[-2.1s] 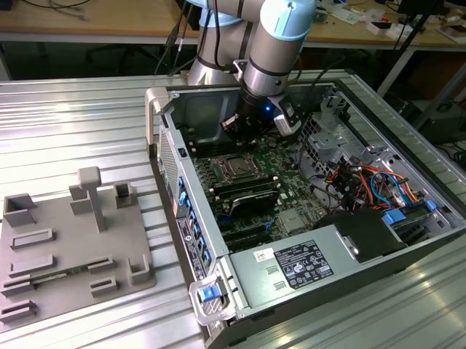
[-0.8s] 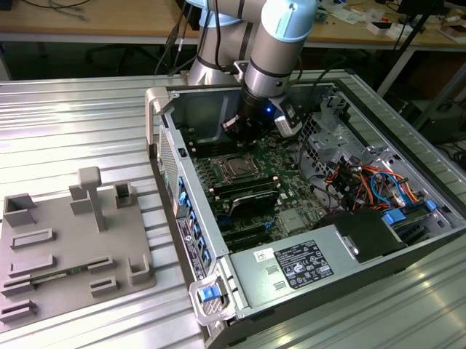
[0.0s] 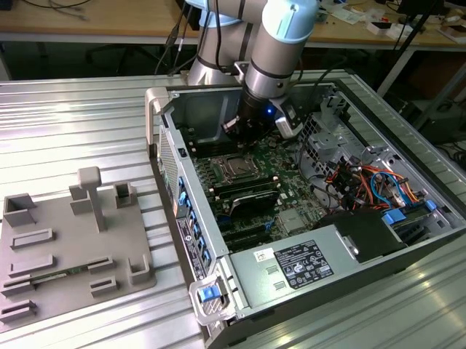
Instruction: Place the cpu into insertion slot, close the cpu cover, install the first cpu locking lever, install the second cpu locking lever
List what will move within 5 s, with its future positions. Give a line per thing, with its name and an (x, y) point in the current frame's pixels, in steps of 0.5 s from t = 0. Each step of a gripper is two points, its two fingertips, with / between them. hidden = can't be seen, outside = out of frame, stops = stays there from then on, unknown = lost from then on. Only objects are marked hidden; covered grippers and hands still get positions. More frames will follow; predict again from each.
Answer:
gripper: (244, 149)/(244, 149) (245, 150)/(244, 150) (245, 151)/(245, 151) (245, 151)/(245, 151) (246, 152)/(246, 152) (246, 153)/(246, 153) (247, 150)/(247, 150) (249, 152)/(249, 152) (251, 156)/(251, 156) (254, 158)/(254, 158) (255, 159)/(255, 159)

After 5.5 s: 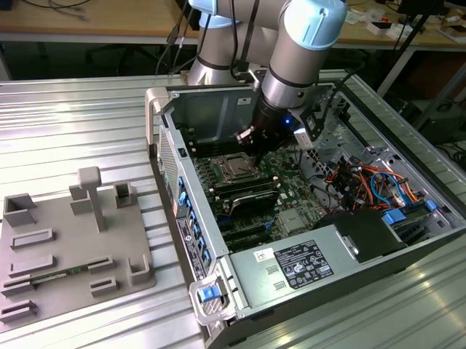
gripper: (256, 160)/(256, 160) (258, 159)/(258, 159) (261, 162)/(261, 162) (261, 163)/(261, 163) (261, 163)/(261, 163) (261, 164)/(261, 164) (258, 165)/(258, 165) (253, 167)/(253, 167) stops

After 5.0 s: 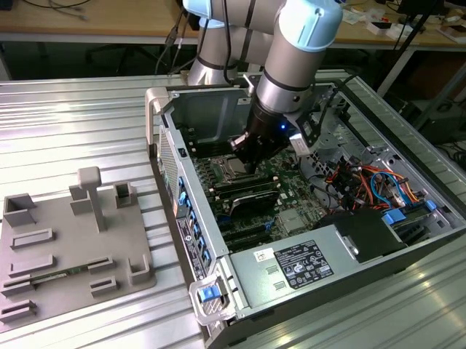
gripper: (251, 168)/(251, 168) (254, 168)/(254, 168) (250, 170)/(250, 170) (246, 173)/(245, 173) (238, 175)/(238, 175) (233, 176)/(233, 177) (231, 177)/(230, 177) stops

